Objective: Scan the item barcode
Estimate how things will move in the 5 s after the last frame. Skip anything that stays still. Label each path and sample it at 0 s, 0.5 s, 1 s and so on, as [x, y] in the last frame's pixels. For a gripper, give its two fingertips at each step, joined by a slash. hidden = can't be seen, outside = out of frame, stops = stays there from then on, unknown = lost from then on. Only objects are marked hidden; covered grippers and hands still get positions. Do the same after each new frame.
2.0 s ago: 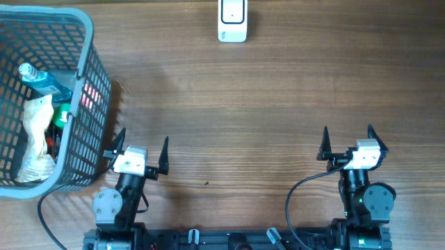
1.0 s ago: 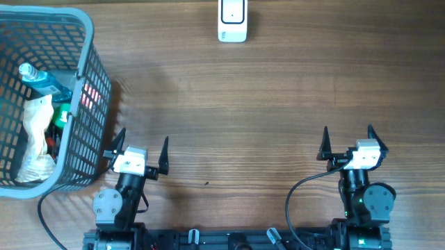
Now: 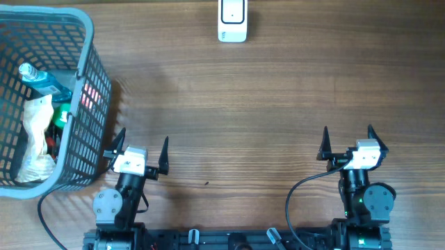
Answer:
robot's left gripper: [126, 129]/[164, 137] [125, 129]/[163, 137] [121, 130]/[160, 135] [126, 126]/[165, 135] [107, 81]/[151, 89] [81, 68]/[129, 68] [18, 65]/[63, 47] outside outside/[5, 51] [4, 78]/[23, 44] [17, 82]/[36, 50]

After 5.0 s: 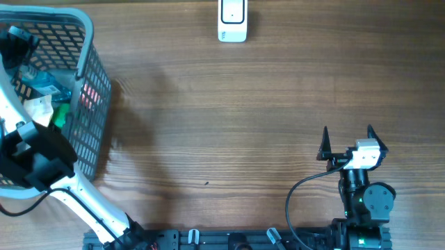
blue mouthwash bottle: [46, 83] [45, 82] [44, 81] [44, 81] [44, 81] [44, 81] [44, 81] [44, 81] [39, 77] [29, 71] [29, 60]
robot's left gripper: [17, 82]/[36, 50] [34, 83]/[48, 61] [36, 81]/[46, 65] [35, 80]/[44, 66] [18, 77]/[33, 53] [16, 75]/[30, 52] [25, 83]/[41, 57] [35, 84]/[49, 61] [39, 78]/[45, 69] [40, 82]/[45, 74] outside

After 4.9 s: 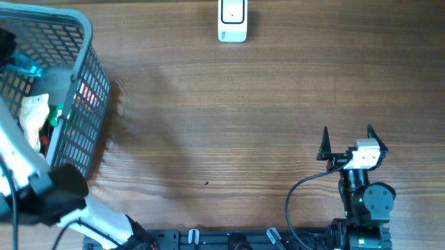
blue mouthwash bottle: [21, 65] [62, 40] [116, 28] [156, 51] [189, 71] stops
robot's left gripper: outside/[4, 50] outside/[6, 37] [107, 24]/[118, 12] [169, 42]/[179, 34] [174, 62]/[181, 52] [180, 72]/[185, 62] [173, 79]/[184, 55] [156, 49]/[181, 16] outside outside/[10, 63] outside/[7, 71]

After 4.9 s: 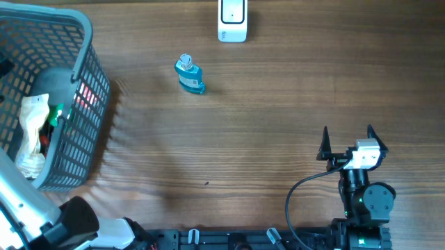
cream and brown snack pouch: [32, 137] [32, 137] [32, 137] [31, 136] [30, 136] [29, 137] [27, 132] [21, 103] [15, 75] [131, 85] [233, 110]
robot's left gripper: outside [11, 129]/[49, 108] [7, 131]/[49, 117] [22, 143]/[61, 135] [14, 145]/[42, 139] [31, 141]/[31, 141] [30, 143]/[30, 143] [7, 114]/[7, 114] [2, 86]/[2, 86] [130, 77]/[130, 77] [239, 122]/[239, 122]

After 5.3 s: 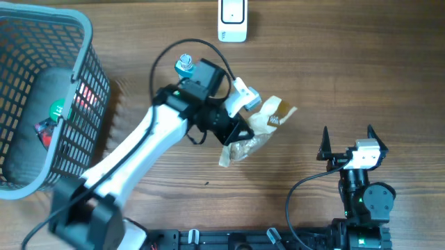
cream and brown snack pouch: [256, 131] [259, 141] [262, 151] [264, 157] stops
small jar with green lid: [62, 110] [62, 110] [62, 110] [62, 110] hidden [62, 110] [62, 110] [62, 110] [62, 110] [61, 113] [56, 122]
robot's left gripper: [252, 135]/[252, 135] [259, 148]/[260, 148] [247, 134]/[265, 154] [226, 91]/[255, 115] [22, 93]/[71, 71] [0, 131]/[13, 91] [32, 122]/[45, 87] [51, 127]/[61, 94] [61, 118]/[73, 87] [64, 133]/[74, 101] [61, 150]/[65, 118]

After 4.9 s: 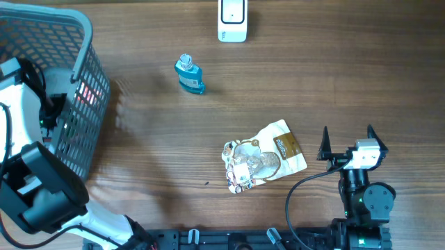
small jar with green lid: [56, 122] hidden hidden [57, 127] [54, 125] [51, 124] [51, 124] [50, 124] hidden [31, 97] [63, 75]
robot's left gripper: [62, 148]/[67, 116] [58, 148]/[63, 120] [53, 140]/[62, 118] [38, 133]/[67, 110] [59, 154]/[66, 122] [68, 150]/[63, 120] [70, 145]/[67, 126] [69, 146]/[66, 128] [44, 133]/[38, 110] [23, 114]/[11, 86] [76, 84]/[77, 57]

